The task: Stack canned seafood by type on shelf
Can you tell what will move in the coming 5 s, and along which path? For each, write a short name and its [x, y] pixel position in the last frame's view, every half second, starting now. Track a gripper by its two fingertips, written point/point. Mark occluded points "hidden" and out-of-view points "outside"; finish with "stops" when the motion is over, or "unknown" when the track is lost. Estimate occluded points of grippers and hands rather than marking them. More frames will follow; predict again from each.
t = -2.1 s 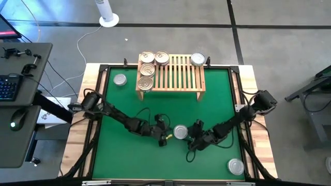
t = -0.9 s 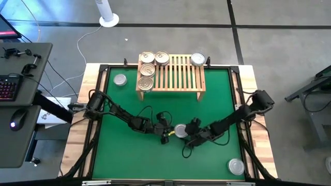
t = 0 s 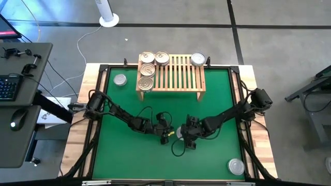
robot's left gripper: [173, 129]/[173, 129] [173, 129]/[173, 129] [173, 130]/[173, 130] [173, 130]/[173, 130] [173, 130]/[173, 130] [173, 130]/[173, 130] [175, 133]/[175, 133] [177, 131]/[177, 131] [177, 131]/[177, 131] [171, 129]/[171, 129] [166, 128]/[166, 128]
robot's right gripper: [184, 141]/[187, 128] [186, 142]/[189, 130] [181, 138]/[182, 125] [181, 140]/[182, 127] [179, 142]/[180, 129] [187, 142]/[189, 128] [184, 141]/[188, 128] [179, 137]/[184, 125] [178, 134]/[184, 122] [177, 136]/[184, 125] [178, 140]/[185, 128]

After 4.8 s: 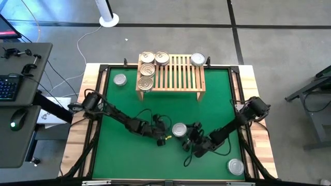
silver seafood can: [179, 130] [185, 122] [193, 79] [198, 58] [197, 58] [197, 58] [197, 59] stops
robot's right gripper: [176, 137]/[183, 126] [182, 132]/[189, 119] [188, 82]/[198, 71] [194, 61]/[204, 54] [193, 62]/[203, 56] [192, 62]/[203, 56] [194, 64]/[204, 58] [192, 66]/[201, 59] stops

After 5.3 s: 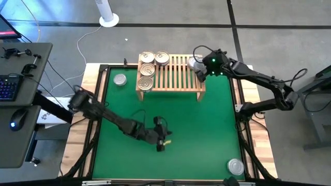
silver seafood can: [200, 64] [197, 61] [195, 61] [195, 61] [194, 60] stops
silver seafood can: [235, 167] [235, 167] [235, 167] [235, 167] [235, 167] [235, 167] [235, 167] [235, 167] hidden hidden [167, 139]
robot's left gripper: [173, 133]/[173, 133] [174, 100]/[174, 100] [173, 98]/[173, 98] [169, 107]/[169, 107] [164, 113]/[164, 113] [163, 115]/[163, 115] [163, 115]/[163, 115] [162, 120]/[162, 120] [166, 136]/[166, 136] [168, 135]/[168, 135] [165, 138]/[165, 138]
robot's right gripper: [195, 72]/[205, 65] [194, 67]/[204, 59] [197, 64]/[207, 55] [192, 80]/[200, 70] [191, 72]/[199, 65] [194, 68]/[203, 61] [194, 91]/[201, 81] [210, 154]/[218, 145] [226, 172]/[236, 165] [194, 162]/[201, 154] [184, 153]/[189, 142]

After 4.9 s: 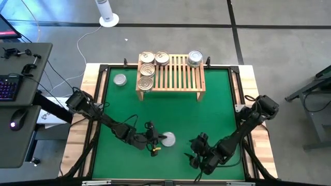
silver seafood can: [168, 139] [163, 137] [161, 134] [161, 128] [159, 128] [158, 127] [157, 129] [157, 129] [157, 130] stops
robot's left gripper: [167, 137]/[167, 137] [157, 140]/[157, 140] [156, 140]/[156, 140] [146, 132]/[146, 132] [155, 123]/[155, 123] [156, 123]/[156, 123] [156, 123]/[156, 123] [156, 122]/[156, 122] [156, 123]/[156, 123] [150, 124]/[150, 124] [153, 127]/[153, 127]
robot's right gripper: [184, 153]/[189, 142] [176, 148]/[179, 137] [168, 145]/[171, 134] [166, 141]/[169, 130] [162, 133]/[165, 122] [159, 134]/[161, 123] [157, 136]/[159, 124] [155, 135]/[158, 123] [155, 137]/[159, 125] [157, 140]/[161, 128] [159, 141]/[162, 130]

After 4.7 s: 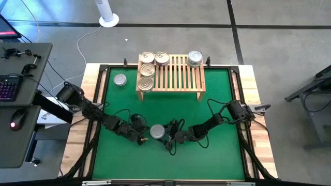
robot's left gripper: [150, 128]/[150, 128] [154, 128]/[154, 128] [152, 127]/[152, 127] [157, 132]/[157, 132] stops

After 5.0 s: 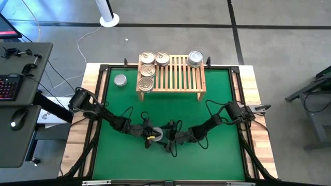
robot's left gripper: [159, 134]/[159, 134] [159, 135]/[159, 135] [158, 135]/[158, 135] [144, 131]/[144, 131] [149, 132]/[149, 132] [151, 132]/[151, 132] [153, 129]/[153, 129] [148, 128]/[148, 128] [142, 135]/[142, 135] [149, 136]/[149, 136] [152, 137]/[152, 137]

